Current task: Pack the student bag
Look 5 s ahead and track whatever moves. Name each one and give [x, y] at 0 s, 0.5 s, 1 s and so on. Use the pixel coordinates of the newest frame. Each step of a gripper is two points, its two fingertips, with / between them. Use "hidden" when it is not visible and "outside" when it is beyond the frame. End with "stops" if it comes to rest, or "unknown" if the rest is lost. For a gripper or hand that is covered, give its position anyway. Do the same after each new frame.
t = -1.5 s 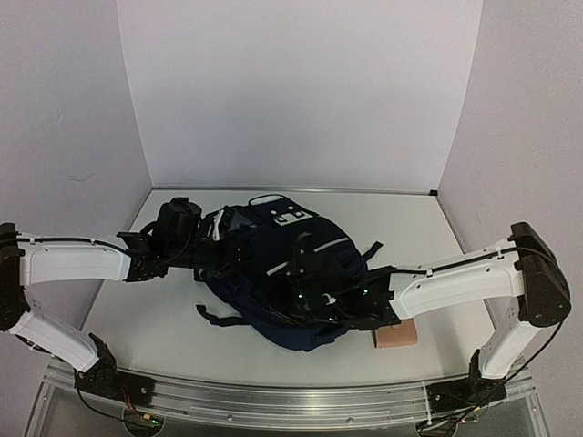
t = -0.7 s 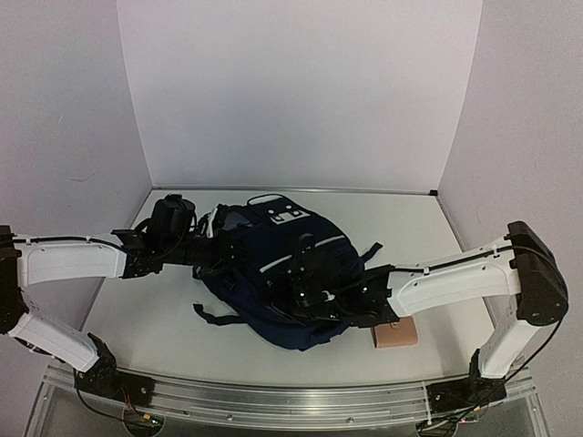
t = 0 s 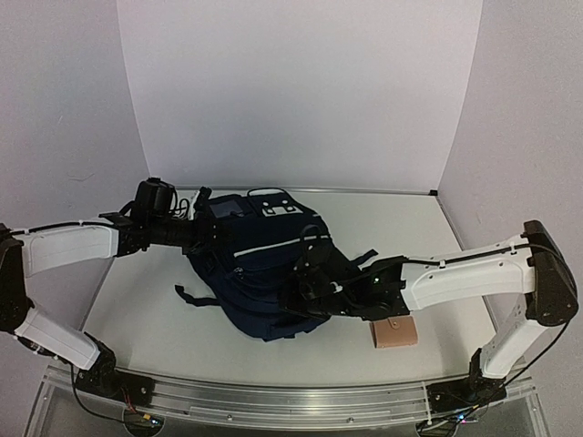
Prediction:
left gripper: [228, 235]/[227, 240] [230, 255]/[229, 260] [232, 274]/[230, 280] [234, 287]/[233, 293] [238, 286]/[236, 291] [239, 282]/[237, 287] [249, 278]/[246, 283] [268, 282]/[265, 288] [254, 272]/[249, 279] [231, 266]/[229, 271] [231, 266]/[229, 271]
right gripper: [279, 295]/[281, 305] [291, 283]/[293, 292] [303, 270]/[305, 280] [309, 259]/[311, 269] [300, 249]/[302, 261] [296, 267]/[302, 279] [296, 273]/[300, 281] [299, 275]/[302, 281] [298, 262]/[302, 273] [268, 281]/[272, 291] [257, 289]/[260, 296]

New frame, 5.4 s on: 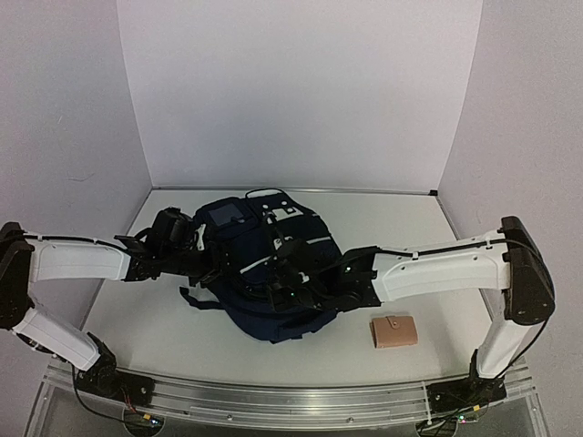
navy blue backpack: [269, 267] [270, 263] [269, 263] [268, 262] [269, 263] [268, 265] [253, 269] [240, 272] [237, 272] [237, 272] [244, 285]
left gripper: [233, 268]/[231, 272] [232, 265]/[230, 269] [257, 239]/[249, 254] [281, 230]/[269, 249] [305, 252]/[293, 266] [306, 266]/[299, 273] [285, 276]/[281, 281] [280, 280]/[266, 293] [234, 246]/[225, 259] [209, 247]/[204, 257] [222, 224]/[220, 230]
right gripper: [253, 291]/[256, 298] [308, 260]/[312, 271] [321, 258]/[324, 266] [329, 255]/[331, 262] [331, 254]/[332, 259] [333, 251]/[334, 255] [315, 248]/[316, 252] [299, 227]/[300, 230] [286, 232]/[288, 237] [286, 240]/[288, 246] [271, 259]/[274, 267]

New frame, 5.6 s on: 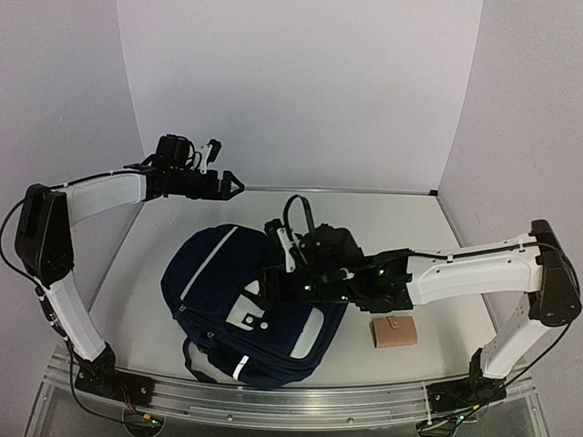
navy blue backpack: [254, 303] [254, 303] [254, 303] [263, 290] [269, 285] [274, 281] [275, 281] stops
left gripper: [244, 186]/[244, 189] [223, 213]/[217, 224] [201, 242]/[189, 261] [198, 249]/[187, 266] [199, 250]/[187, 269] [200, 253]/[188, 271] [200, 259]/[193, 269] [200, 257]/[194, 266] [200, 247]/[186, 263] [202, 244]/[187, 261] [207, 248]/[192, 263]
right gripper: [248, 283]/[252, 297] [279, 284]/[283, 295] [313, 285]/[316, 293] [321, 266]/[323, 273] [315, 269]/[318, 277] [303, 270]/[308, 279] [282, 268]/[285, 279] [269, 260]/[273, 273] [287, 246]/[291, 259] [383, 291]/[404, 303] [395, 315]/[417, 324]

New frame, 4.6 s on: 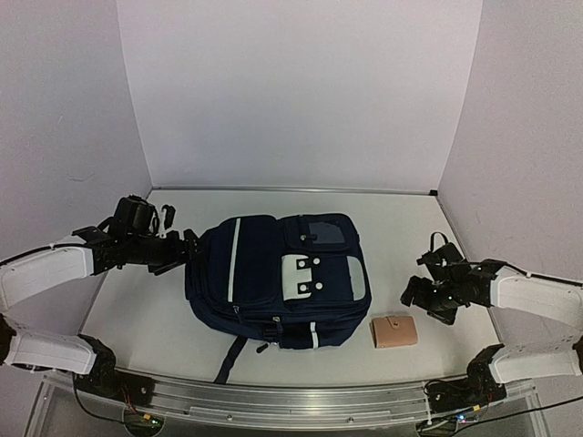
navy blue backpack: [279, 280] [279, 280] [279, 280] [279, 280] [279, 280] [295, 282] [315, 283] [335, 285] [341, 285] stops
tan leather wallet: [394, 331] [394, 331] [375, 334] [384, 320] [393, 305] [374, 280] [348, 252] [322, 223] [313, 220] [280, 214] [262, 213]
left gripper: [202, 244]/[187, 260] [208, 249]/[193, 263] [219, 257]/[197, 268] [219, 255]/[198, 266] [219, 254]/[198, 265] [238, 246]/[222, 254] [261, 237]/[250, 240] [284, 227]/[279, 227] [298, 222]/[294, 221] [271, 212]/[267, 213] [253, 210]/[250, 211]
right gripper: [403, 300]/[426, 311] [394, 319]/[414, 328] [377, 320]/[394, 328] [390, 310]/[401, 316] [404, 300]/[409, 305] [388, 276]/[392, 279] [366, 247]/[370, 250] [345, 219]/[348, 220] [335, 215]/[338, 215] [365, 242]/[383, 253] [376, 267]/[397, 280]

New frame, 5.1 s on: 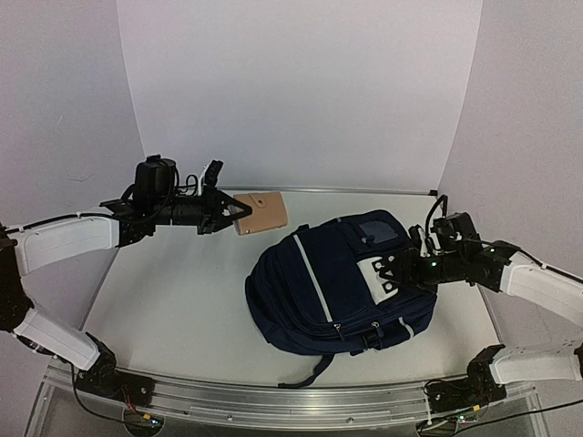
navy blue backpack: [341, 285] [340, 284] [292, 285] [290, 288] [289, 289] [289, 289] [289, 289] [285, 287] [282, 282] [281, 276] [284, 273]
tan leather wallet: [261, 213] [248, 210] [245, 193] [258, 203] [307, 238] [303, 256] [274, 266] [263, 270] [254, 268] [250, 266] [255, 265]
left gripper: [252, 210]/[249, 211] [240, 208]/[237, 209] [238, 190]/[234, 191] [251, 200]/[247, 201] [300, 235]/[297, 237] [298, 253]/[294, 255] [270, 262]/[267, 264] [260, 266]/[256, 268] [252, 264]/[248, 266] stops
right gripper: [376, 270]/[397, 282] [351, 269]/[356, 280] [271, 278]/[273, 283] [287, 255]/[297, 270] [355, 241]/[368, 263] [355, 251]/[366, 272] [319, 269]/[326, 288] [287, 274]/[291, 293] [264, 273]/[267, 286] [255, 273]/[257, 280] [273, 268]/[275, 274]

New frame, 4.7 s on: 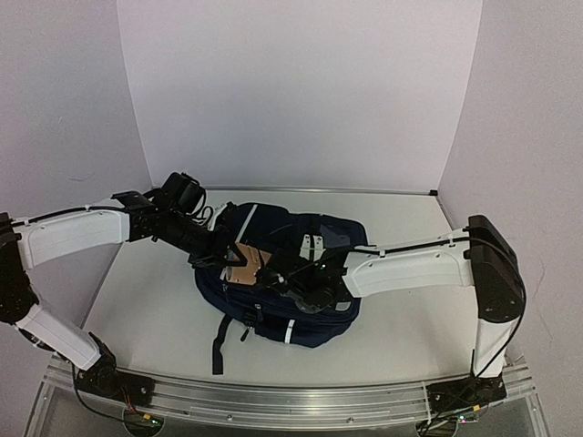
navy blue backpack: [281, 274] [287, 272] [292, 273] [293, 274] [293, 275] [293, 276] [296, 275] stops
tan leather wallet: [249, 266] [260, 265] [271, 258] [277, 260] [282, 263] [287, 265] [299, 267] [304, 269] stops
left gripper: [247, 263]/[243, 265] [256, 262]/[253, 264] [266, 254]/[263, 256] [272, 256]/[269, 258] [278, 260]/[274, 262] [283, 262]/[279, 264] [297, 265]/[294, 267] [307, 266]/[303, 268] [315, 267]/[311, 269] [307, 267]/[303, 270] [300, 267]/[294, 272]
right gripper: [257, 273]/[259, 280] [287, 263]/[289, 269] [305, 261]/[307, 266] [310, 266]/[312, 271] [313, 268]/[314, 273] [314, 268]/[316, 273] [323, 267]/[326, 274] [351, 260]/[365, 271] [373, 261]/[395, 275] [373, 268]/[392, 280] [372, 274]/[388, 285]

